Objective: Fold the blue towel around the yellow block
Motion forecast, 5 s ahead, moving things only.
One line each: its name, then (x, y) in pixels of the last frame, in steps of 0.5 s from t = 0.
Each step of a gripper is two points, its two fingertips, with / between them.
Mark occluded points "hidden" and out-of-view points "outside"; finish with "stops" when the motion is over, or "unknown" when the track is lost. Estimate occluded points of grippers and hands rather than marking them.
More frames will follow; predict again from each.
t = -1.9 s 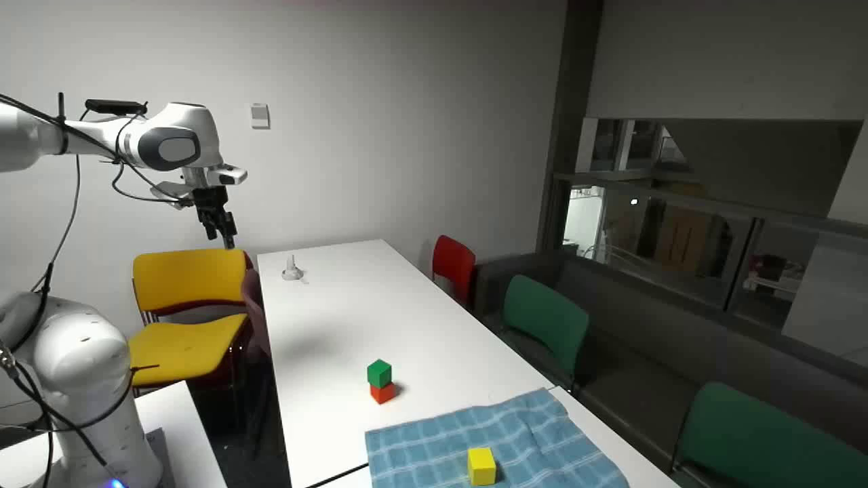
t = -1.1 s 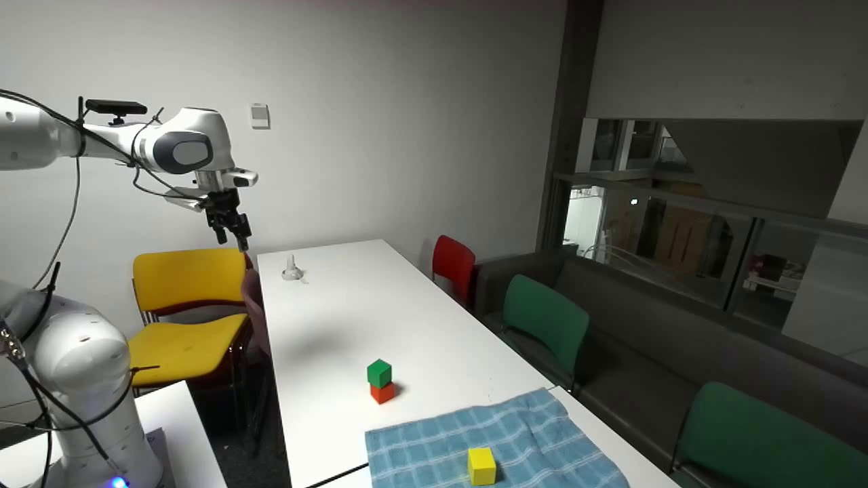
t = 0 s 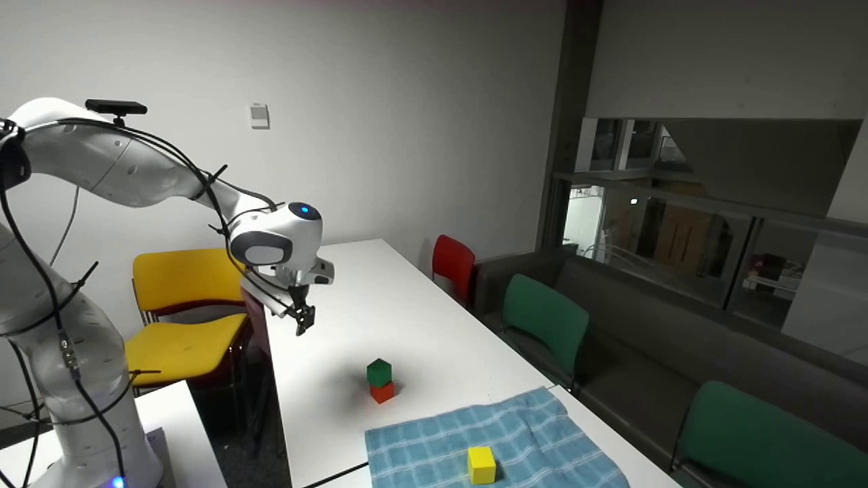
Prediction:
gripper: (300, 334)/(277, 315) (298, 360)/(277, 340) (303, 357)/(283, 338) (334, 353)/(321, 338) (342, 394)/(336, 380) (349, 406)/(342, 392) (358, 409)/(340, 399) (362, 413)/(339, 404) (362, 413)/(341, 403) (363, 410)/(346, 404) (371, 416)/(353, 415)

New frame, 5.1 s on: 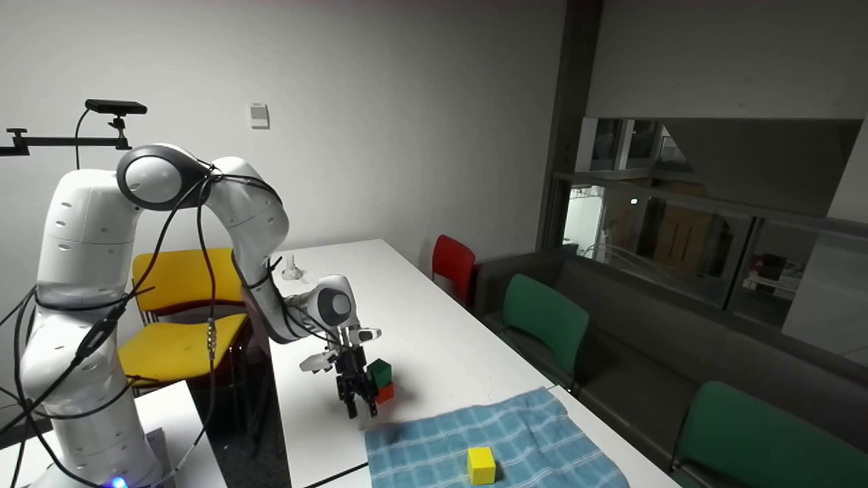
gripper: (374, 418)/(355, 417) (383, 422)/(362, 420) (385, 428)/(363, 427) (389, 427)/(368, 426) (391, 435)/(370, 433) (387, 443)/(377, 442) (384, 445)/(383, 445) (391, 444)/(390, 444) (400, 432)/(399, 432) (414, 418)/(413, 418) (416, 417)/(415, 417)

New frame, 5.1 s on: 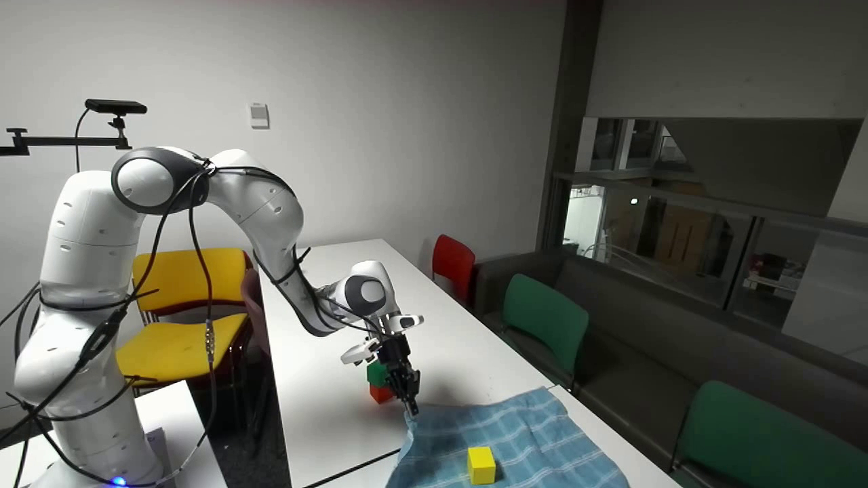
blue checked towel: (507, 445) (507, 445) (513, 445) (518, 445) (522, 445) (525, 445) stops
gripper: (416, 417)/(415, 417) (414, 416)/(414, 416) (429, 408)/(428, 407) (444, 408)/(443, 408) (458, 414)/(457, 414) (471, 419)/(470, 419) (488, 427)/(488, 427) (502, 426)/(501, 425) (512, 427)/(510, 424) (517, 433)/(507, 420) (522, 428)/(508, 410)

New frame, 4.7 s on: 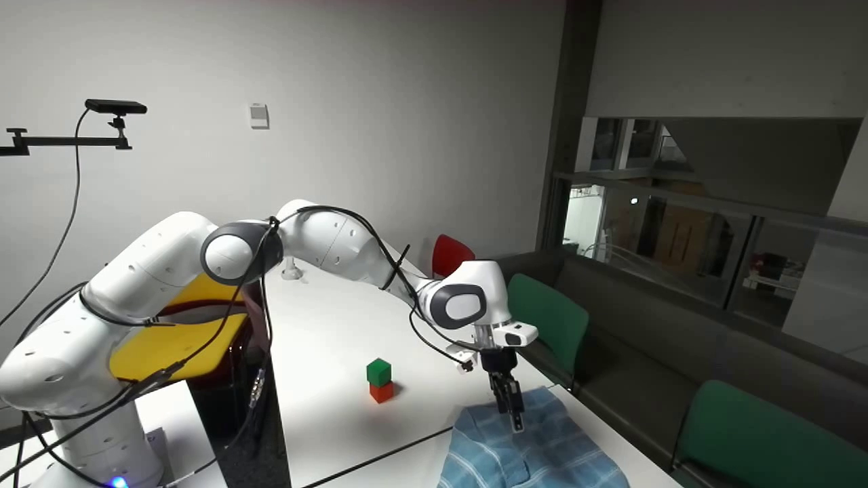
gripper: (519, 431)/(505, 415) (517, 428)/(506, 408) (474, 435)/(473, 410) (415, 455)/(420, 427) (397, 461)/(403, 434) (397, 462)/(403, 435) outside/(405, 458) outside/(414, 471) outside outside outside

